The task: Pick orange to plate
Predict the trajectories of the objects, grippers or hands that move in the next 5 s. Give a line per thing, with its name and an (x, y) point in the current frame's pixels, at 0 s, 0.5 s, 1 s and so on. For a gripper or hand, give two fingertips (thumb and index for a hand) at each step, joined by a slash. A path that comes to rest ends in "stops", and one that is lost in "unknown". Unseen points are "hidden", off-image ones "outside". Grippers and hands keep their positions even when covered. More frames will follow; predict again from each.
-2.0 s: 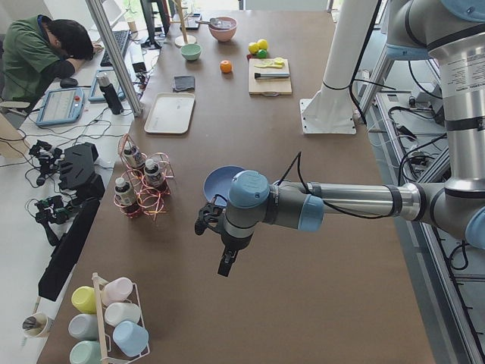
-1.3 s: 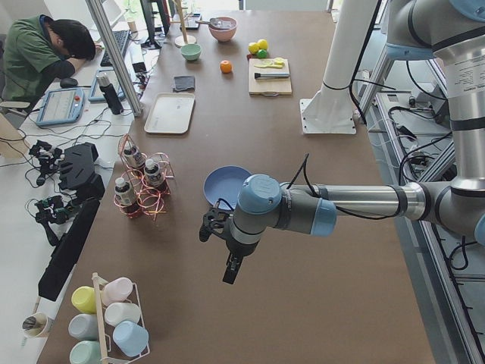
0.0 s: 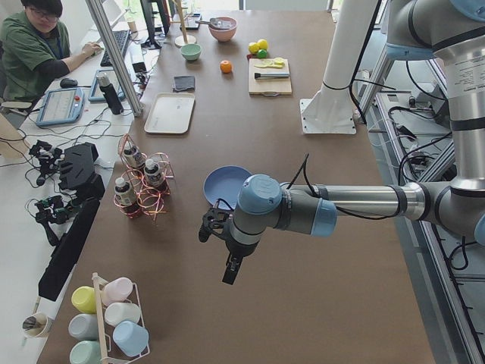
robot's left gripper: (227, 279)/(236, 251) (229, 282)/(238, 254) (231, 288)/(239, 259) (232, 290)/(240, 261) (231, 288)/(239, 260) (229, 286)/(237, 258) (231, 290)/(239, 261) (233, 283)/(241, 255) (230, 269)/(238, 242) (224, 240)/(229, 215) (222, 230)/(225, 207)
robot's right gripper: (239, 1)/outside (239, 0)/outside (239, 0)/outside (240, 0)/outside (240, 0)/outside (240, 0)/outside (240, 0)/outside (240, 1)/outside (239, 0)/outside (235, 2)/outside (229, 14)/(230, 9)

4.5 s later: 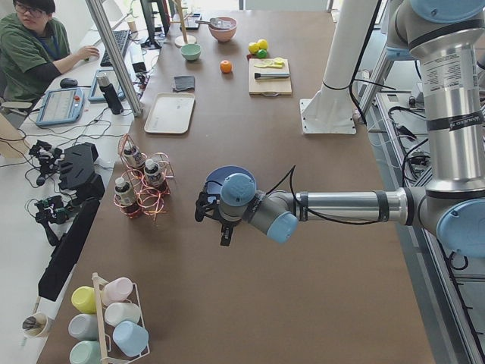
blue plate: (230, 187) (230, 187) (230, 187) (230, 187) (231, 187) (232, 187) (231, 184) (231, 168) (230, 143) (229, 117) (233, 110)
robot's left gripper: (224, 240)/(229, 215) (222, 230)/(225, 207) (219, 224)/(222, 203) (224, 221)/(228, 201) (229, 221)/(232, 203) (230, 213)/(230, 210) (227, 205)/(228, 203) (223, 184)/(223, 183) (224, 157)/(224, 156) (231, 129)/(231, 128) (238, 124)/(238, 123)
robot's right gripper: (235, 2)/outside (229, 14)/(230, 9) (226, 20)/(227, 15) (226, 22)/(227, 17) (226, 22)/(228, 17) (227, 22)/(228, 17) (226, 21)/(227, 17) (223, 21)/(225, 17) (222, 30)/(224, 25) (221, 46)/(223, 39) (221, 62)/(222, 54)

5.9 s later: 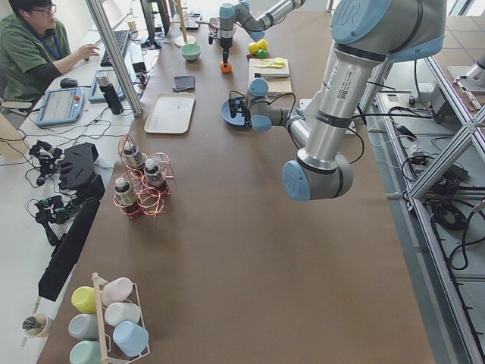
orange: (226, 67) (226, 67) (222, 64) (227, 74) (234, 88) (241, 102) (241, 105) (241, 108) stops
green plastic tool: (87, 58) (87, 58) (87, 58) (88, 56) (89, 54) (90, 52) (87, 51) (83, 51) (81, 50) stops
hand in image on the left: (92, 49)/(100, 49) (92, 49)/(100, 48) (93, 49)/(101, 50) (83, 55)/(90, 55) (69, 63)/(75, 62) (55, 71)/(61, 69) (50, 79)/(55, 78) (44, 86)/(49, 87) (41, 91)/(46, 93) stops
robot's left gripper: (245, 127)/(243, 119) (244, 130)/(241, 115) (239, 131)/(236, 115) (219, 140)/(220, 123) (212, 169)/(216, 151) (214, 192)/(217, 173) (214, 203)/(216, 184) (215, 205)/(216, 184) (212, 216)/(215, 195) (216, 247)/(220, 222) (225, 270)/(231, 244)
robot's right gripper: (225, 69)/(225, 60) (225, 71)/(226, 63) (222, 70)/(223, 63) (219, 74)/(220, 68) (230, 94)/(230, 87) (242, 108)/(241, 100) (241, 115)/(240, 106) (239, 114)/(238, 103) (230, 88)/(231, 78) (227, 51)/(226, 42) (226, 22)/(224, 15)

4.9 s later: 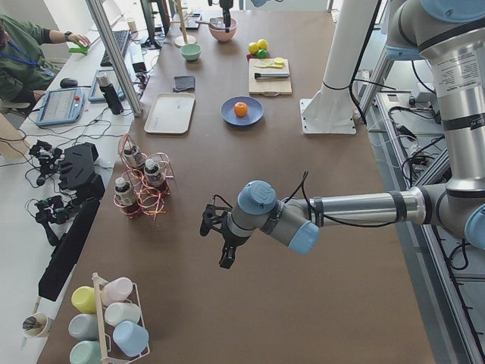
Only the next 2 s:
robot's left gripper: (224, 268)/(229, 242) (232, 279)/(237, 251) (234, 280)/(239, 251) (222, 260)/(227, 233) (224, 266)/(231, 238)
robot's right gripper: (226, 27)/(224, 19) (233, 3)/outside outside stops

